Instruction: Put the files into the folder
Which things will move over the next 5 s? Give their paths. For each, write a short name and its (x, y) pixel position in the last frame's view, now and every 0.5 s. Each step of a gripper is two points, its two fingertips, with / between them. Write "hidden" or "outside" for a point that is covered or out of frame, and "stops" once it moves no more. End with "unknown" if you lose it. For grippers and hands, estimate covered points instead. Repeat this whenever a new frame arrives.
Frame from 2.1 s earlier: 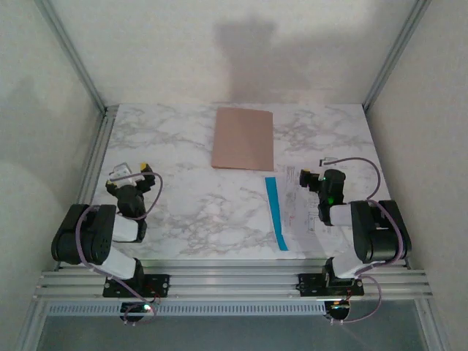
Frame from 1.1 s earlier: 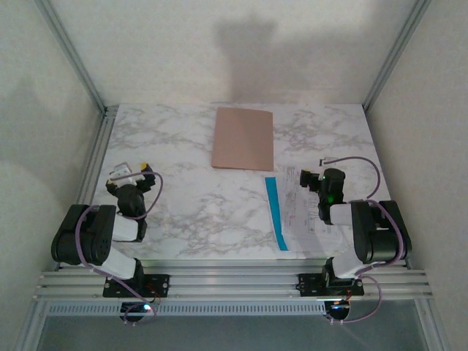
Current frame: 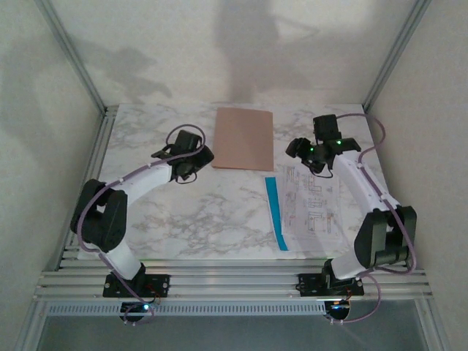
brown folder: (244, 139) (244, 139) (244, 139) (243, 141) (233, 155) (221, 171) (220, 172) (220, 172) (220, 171) stops
robot's left gripper: (190, 168)/(206, 156) (215, 172)/(222, 161) (218, 165)/(222, 156) (233, 130)/(239, 124) (222, 155)/(228, 151) (208, 174)/(215, 169) (209, 174)/(215, 169) (209, 174)/(215, 169) (199, 187)/(210, 172) (203, 208)/(211, 191) (206, 202)/(211, 190)
robot's right gripper: (291, 153)/(306, 163) (282, 158)/(296, 168) (283, 157)/(296, 167) (275, 149)/(286, 158) (276, 151)/(286, 160) (248, 166)/(260, 173) (237, 174)/(250, 178) (237, 178)/(250, 182) stops

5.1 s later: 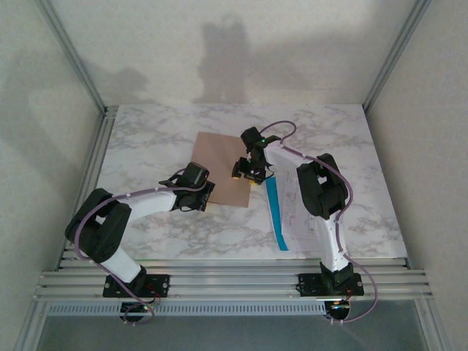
brown folder: (222, 168) (223, 167) (223, 164) (221, 163) (221, 163) (221, 164) (220, 164) (219, 163) (215, 161) (210, 162) (200, 164)
robot's left gripper: (206, 201)/(211, 189) (208, 195)/(212, 187) (214, 185)/(214, 185) (215, 186)/(215, 186) (208, 177)/(222, 164) (215, 176)/(236, 184) (224, 171)/(231, 174) (229, 173)/(229, 173) (220, 166)/(220, 166) (201, 160)/(201, 160) (152, 169)/(157, 166)
robot's right gripper: (237, 178)/(250, 183) (235, 177)/(249, 182) (234, 174)/(246, 181) (241, 173)/(243, 175) (242, 166)/(242, 166) (242, 160)/(243, 161) (242, 161)/(242, 161) (238, 153)/(250, 165) (255, 163)/(261, 170) (238, 177)/(239, 178) (240, 181)/(241, 182)

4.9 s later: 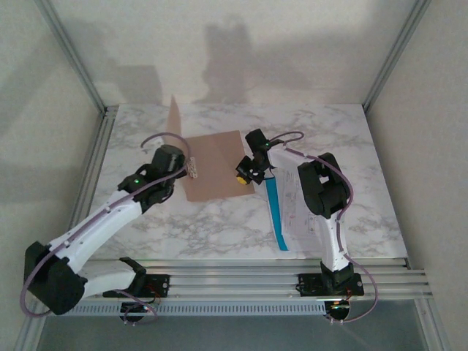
brown folder: (203, 163) (189, 169) (197, 174) (197, 174) (199, 175) (200, 177) (200, 177) (203, 178) (214, 178) (229, 173) (232, 173)
white sheet with printed drawings: (313, 207) (313, 207) (313, 207) (314, 206) (307, 197) (303, 192) (303, 192) (301, 190) (296, 183) (293, 175) (292, 173)
white sheet with faint print: (308, 209) (308, 209) (308, 209) (309, 209) (303, 200) (301, 195) (301, 195) (298, 193) (293, 186) (289, 179) (289, 176)
blue sheet: (301, 211) (301, 211) (301, 211) (303, 211) (295, 203) (291, 197) (291, 197) (291, 197) (291, 197) (291, 195) (290, 190)
robot's left gripper: (170, 160)/(170, 160) (116, 184)/(130, 167) (166, 170)/(178, 160) (207, 186)/(217, 181) (220, 199)/(229, 196) (226, 199)/(237, 196) (192, 171)/(206, 162) (199, 180)/(213, 174) (218, 183)/(232, 179) (238, 176)/(252, 173) (229, 162)/(240, 157)
robot's right gripper: (240, 181)/(241, 181) (242, 186)/(242, 186) (244, 190)/(251, 196) (268, 205)/(276, 211) (264, 195)/(271, 200) (259, 188)/(267, 194) (292, 188)/(302, 199) (303, 210)/(315, 227) (298, 200)/(309, 215) (293, 190)/(305, 206) (297, 207)/(309, 224)

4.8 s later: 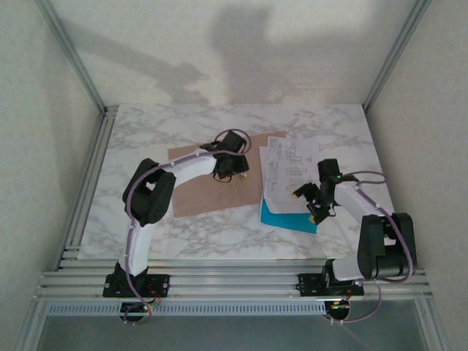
white sheet with printed drawings: (294, 175) (290, 170) (282, 166) (274, 161) (271, 159) (271, 159) (270, 159) (269, 158) (254, 162) (235, 166) (224, 172)
white sheet with faint print: (290, 178) (287, 173) (280, 169) (273, 164) (271, 162) stops
blue sheet: (291, 193) (289, 186) (282, 182) (274, 178) stops
robot's left gripper: (229, 172)/(243, 167) (235, 166)/(241, 164) (232, 171)/(238, 171) (233, 157)/(246, 154) (240, 156)/(251, 153) (239, 159)/(250, 156) (243, 159)/(248, 157) (245, 158)/(245, 158) (236, 153)/(236, 153) (209, 169)/(209, 169) (197, 177)/(197, 177)
robot's right gripper: (297, 199)/(309, 217) (294, 202)/(308, 217) (282, 188)/(298, 199) (282, 171)/(298, 182) (283, 161)/(293, 169) (282, 164)/(292, 171) (281, 164)/(290, 172) (281, 158)/(293, 169) (282, 146)/(295, 158) (258, 154)/(271, 164) (238, 164)/(252, 172)

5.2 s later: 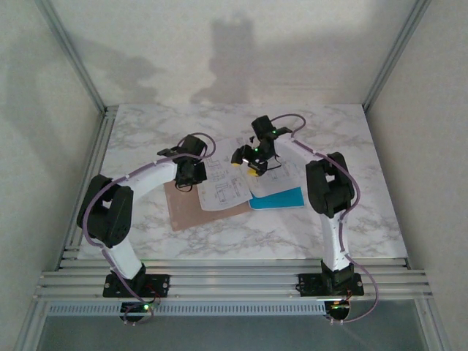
white sheet with printed drawings: (220, 175) (220, 175) (221, 176) (221, 176) (220, 175) (226, 157) (225, 143) (222, 150) (222, 161) (222, 169) (216, 173)
robot's left gripper: (196, 179)/(196, 179) (197, 179)/(197, 179) (197, 180)/(197, 180) (197, 180)/(197, 180) (197, 181)/(197, 181) (174, 179)/(186, 171) (165, 206)/(168, 202) (165, 209)/(165, 209) stops
robot's right gripper: (234, 165)/(248, 172) (232, 171)/(245, 178) (229, 169)/(240, 176) (229, 178)/(236, 183) (230, 183)/(232, 184) (238, 165)/(239, 165) (236, 159)/(237, 159) (232, 166)/(232, 166) (229, 176)/(230, 175) (231, 180)/(231, 180) (226, 182)/(227, 182)

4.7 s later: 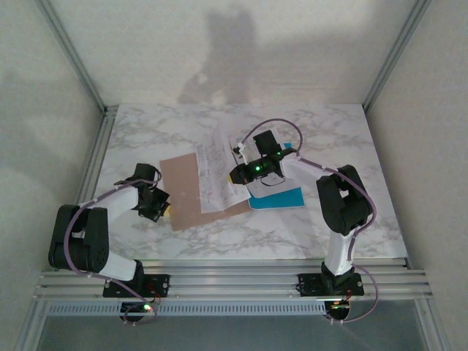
white sheet with printed drawings: (222, 172) (212, 174) (202, 177) (194, 179) (194, 183) (193, 185) (194, 188) (195, 191) stops
robot's left gripper: (166, 210)/(166, 210) (166, 209)/(166, 209) (166, 209)/(166, 209) (166, 209)/(166, 209) (166, 209)/(166, 209) (166, 209)/(166, 209) (166, 209)/(166, 209) (166, 209)/(166, 209) (175, 191)/(175, 191) (209, 206)/(209, 206) (208, 210)/(208, 210)
robot's right gripper: (229, 180)/(229, 180) (224, 185)/(224, 185) (214, 189)/(215, 189) (213, 190)/(213, 190) (211, 192)/(211, 192) (211, 194)/(211, 195) (211, 198)/(211, 198) (210, 198)/(214, 199) (223, 172)/(236, 178) (225, 175)/(241, 184) (222, 178)/(237, 187)

